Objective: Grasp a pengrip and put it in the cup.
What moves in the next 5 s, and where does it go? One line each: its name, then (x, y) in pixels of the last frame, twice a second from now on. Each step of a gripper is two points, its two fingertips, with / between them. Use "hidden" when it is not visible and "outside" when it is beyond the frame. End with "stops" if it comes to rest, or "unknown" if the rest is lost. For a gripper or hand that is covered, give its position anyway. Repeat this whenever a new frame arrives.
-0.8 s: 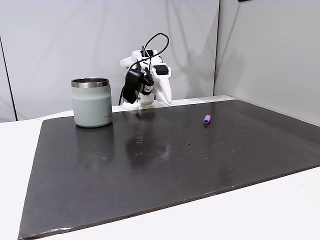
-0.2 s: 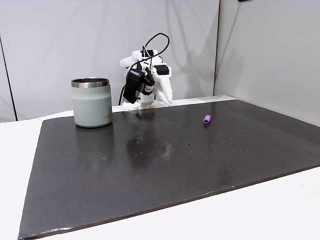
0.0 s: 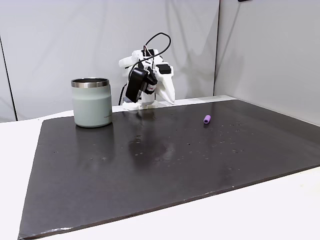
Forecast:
purple pen grip: (207, 119) (207, 119) (207, 119) (207, 119) (207, 119) (203, 119) (201, 119) (177, 89) (112, 58) hidden hidden
white robot gripper: (172, 104)/(174, 103) (180, 91)/(182, 89) (192, 100)/(200, 98) (205, 110)/(218, 106) (199, 116)/(216, 113) (199, 118)/(209, 116) (198, 121)/(203, 119) (174, 91)/(180, 90) (110, 58)/(113, 59) (95, 55)/(96, 58) (83, 53)/(82, 56)

